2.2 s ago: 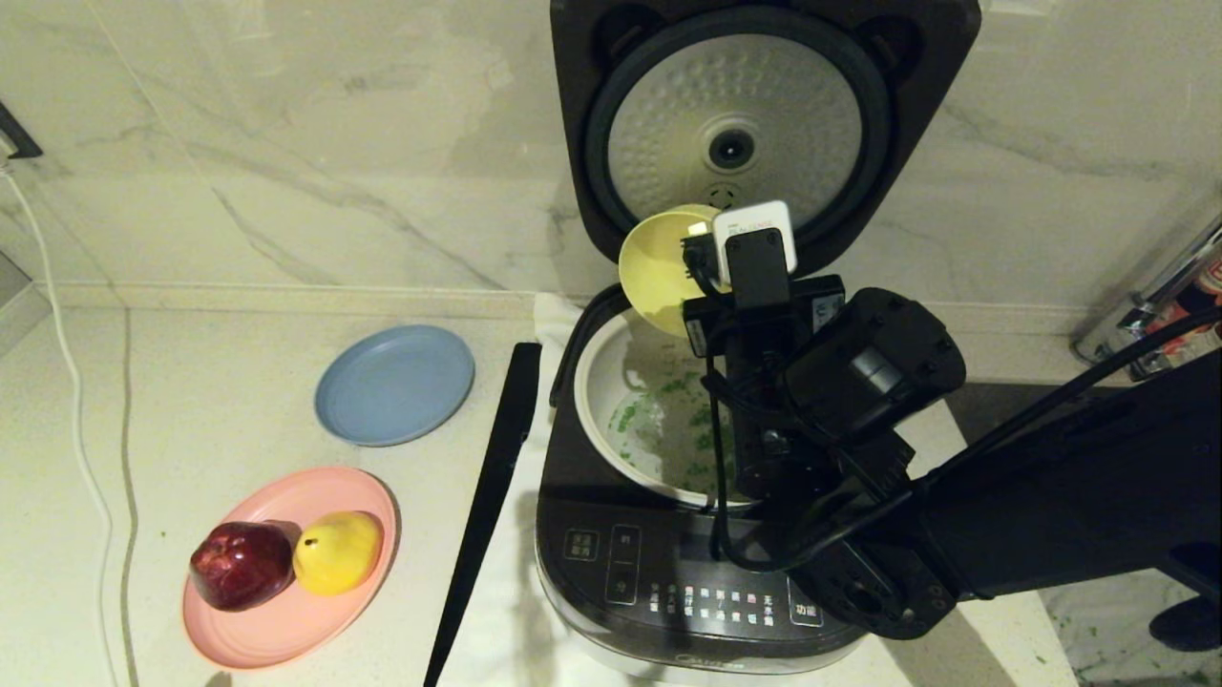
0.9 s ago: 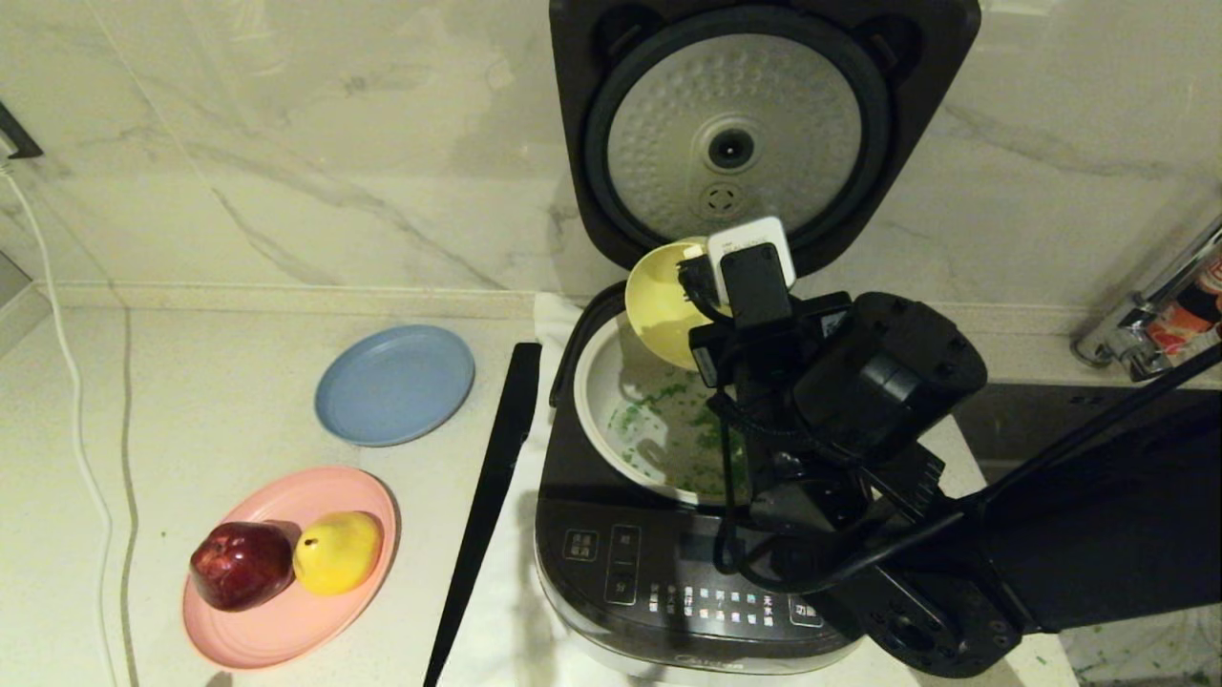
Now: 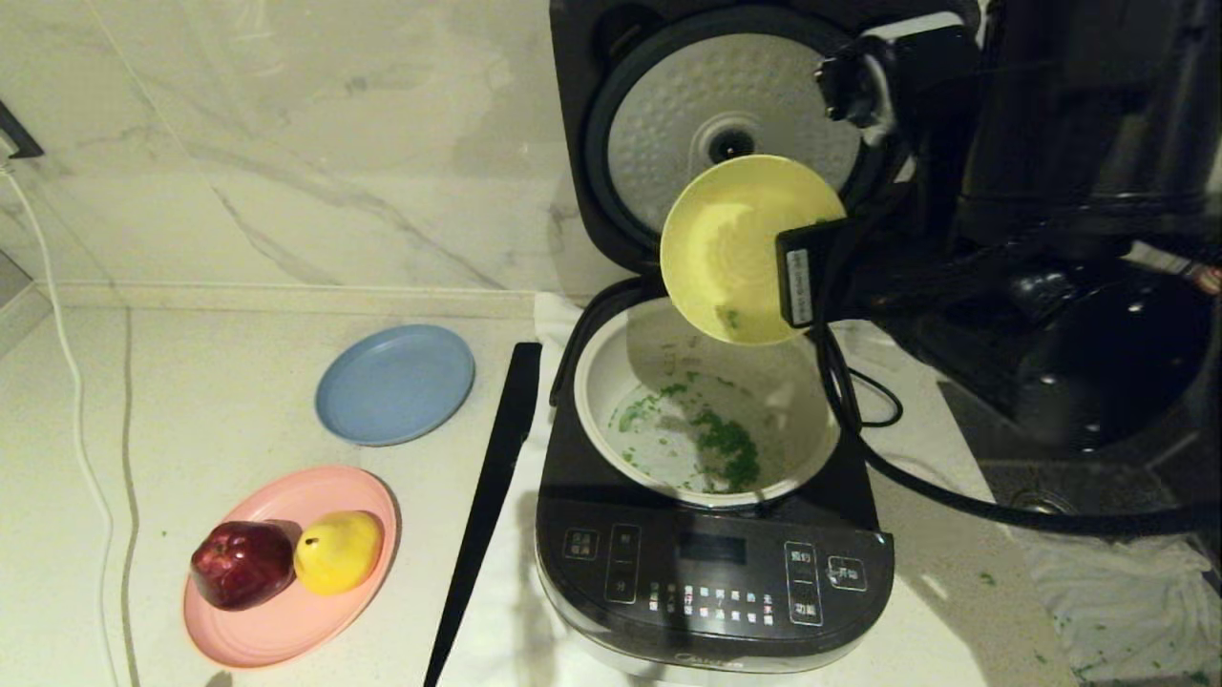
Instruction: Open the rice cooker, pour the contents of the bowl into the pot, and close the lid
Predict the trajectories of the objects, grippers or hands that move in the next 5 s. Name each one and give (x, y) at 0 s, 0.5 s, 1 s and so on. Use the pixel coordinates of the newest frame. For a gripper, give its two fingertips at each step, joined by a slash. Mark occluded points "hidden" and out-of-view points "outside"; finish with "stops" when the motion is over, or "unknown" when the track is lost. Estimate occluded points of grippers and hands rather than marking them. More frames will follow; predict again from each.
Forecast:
yellow bowl: (756, 250) (908, 366) (935, 449) (953, 529) (966, 599) (950, 594) (934, 589) stops
black robot gripper: (787, 263)/(796, 275) (939, 362)/(946, 373) (966, 448)/(972, 459) (983, 534)/(990, 544) (996, 607)/(1002, 617) (974, 590)/(983, 605) (951, 574)/(965, 594) (939, 565)/(955, 588) outside (1153, 500)/(1161, 508) (1144, 503)/(1151, 510)

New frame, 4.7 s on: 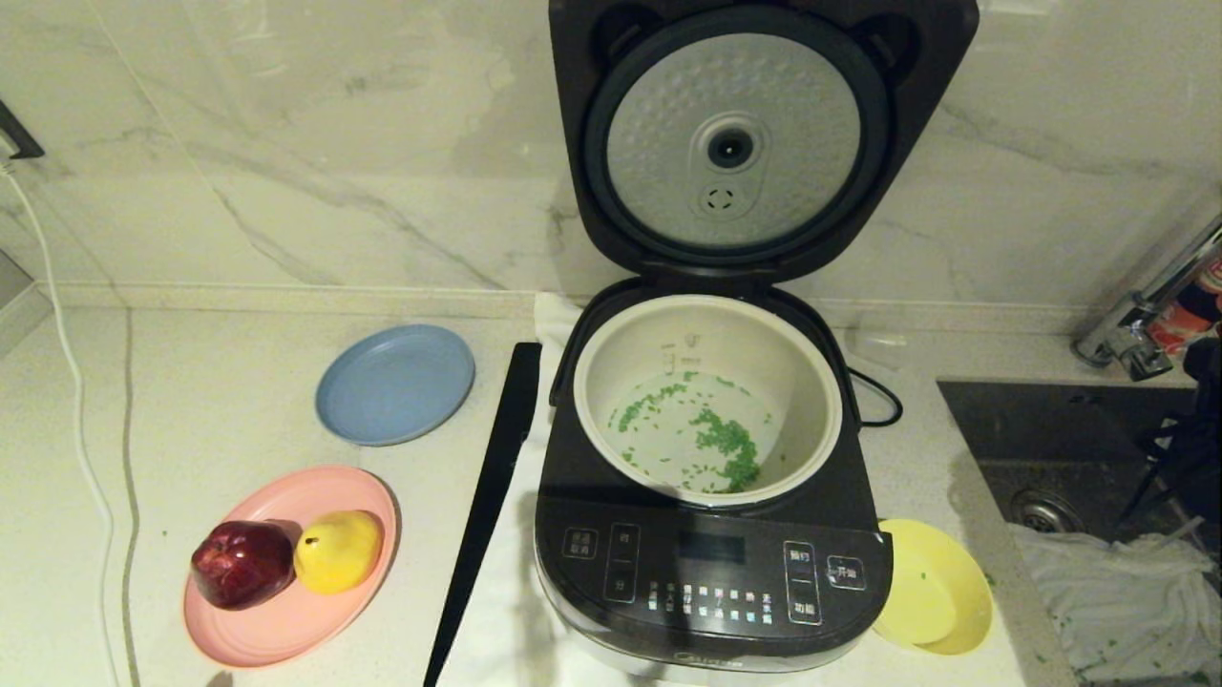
black robot gripper: (1153, 500)/(1161, 508) (1135, 505)/(1143, 513) (1095, 516)/(1103, 524) (1052, 496)/(1059, 504) (1032, 480)/(1040, 487) (1023, 471)/(1031, 477) (1015, 461)/(1023, 468) (1007, 455)/(1015, 461) (1003, 460)/(1011, 466) (1005, 457)/(1012, 462) (1029, 383)/(1036, 388)

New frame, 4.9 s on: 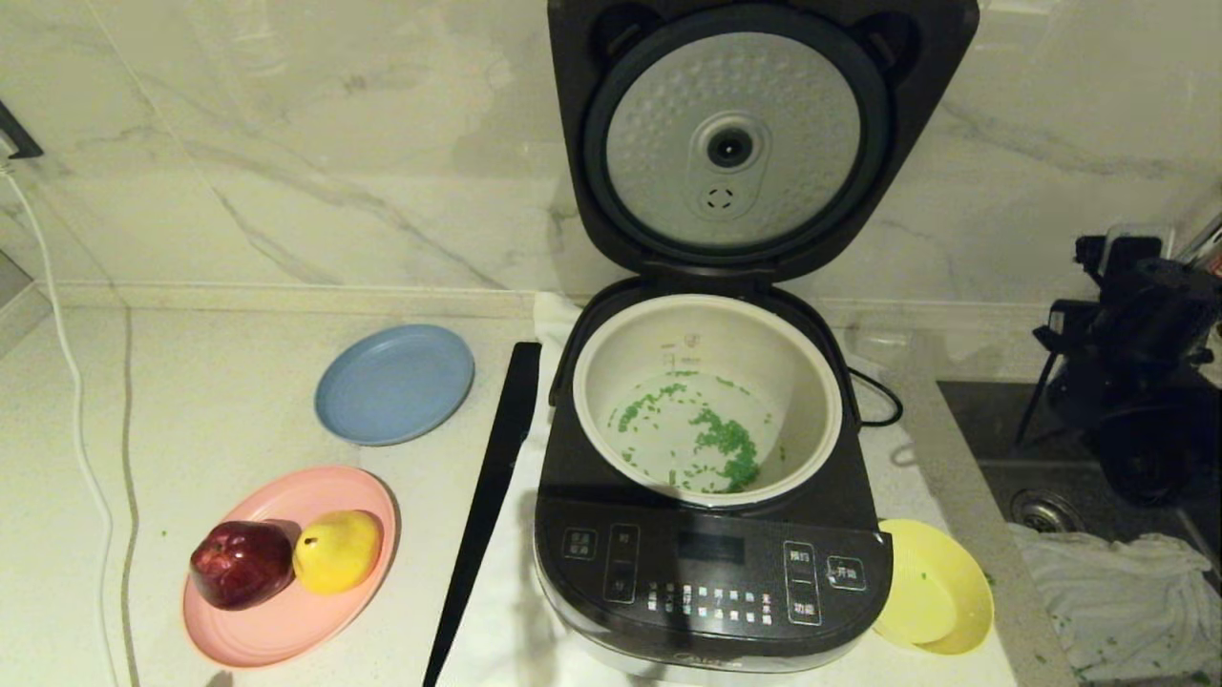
black rice cooker lid: (745, 126) (745, 126) (745, 126) (745, 126) (745, 126) (745, 126) (745, 126) (743, 143) (735, 229) (726, 315) (718, 382)
black robot gripper: (1014, 441)/(1021, 445) (1063, 236)/(1070, 244) (1029, 198)/(1031, 208) (979, 151)/(980, 161) (929, 111)/(929, 121) (888, 115)/(888, 125) (876, 118)/(876, 127) (871, 133)/(871, 142) (855, 213)/(855, 223) (839, 294)/(839, 303) (818, 368)/(818, 378)

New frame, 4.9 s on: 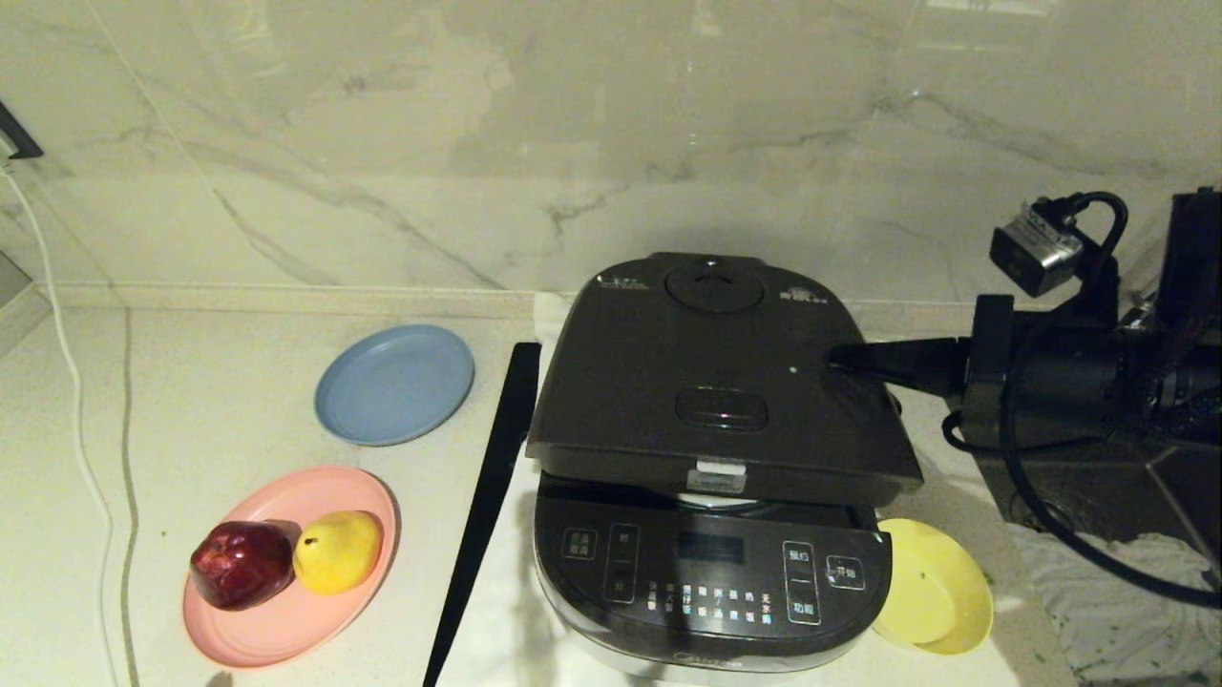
black robot gripper: (827, 353)/(827, 363) (794, 410)/(794, 420) (780, 433)/(780, 442) (850, 393)/(850, 402) (906, 514)/(907, 525) (866, 578)/(868, 588) (843, 585)/(845, 595) (834, 585)/(836, 594) stops

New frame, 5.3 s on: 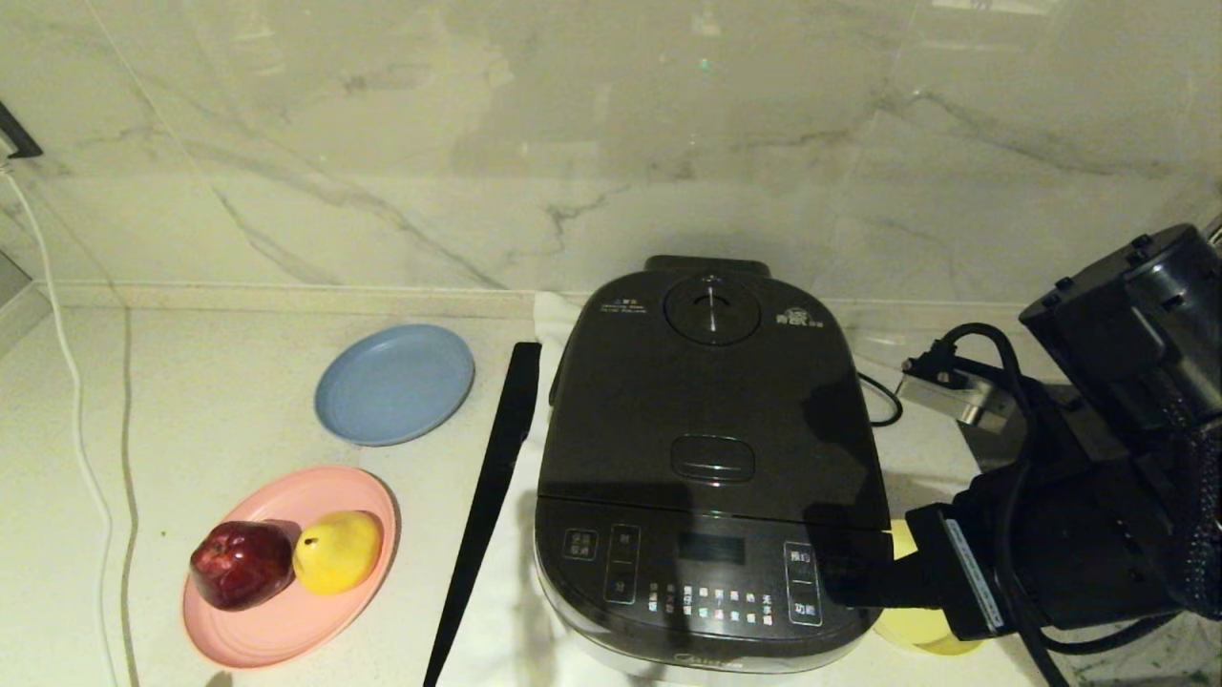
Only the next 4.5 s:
black robot gripper: (833, 584)/(834, 593) (834, 585)/(836, 594) (834, 586)/(836, 595) (842, 577)/(844, 587) (896, 488)/(898, 498) (951, 391)/(953, 401) outside outside outside outside

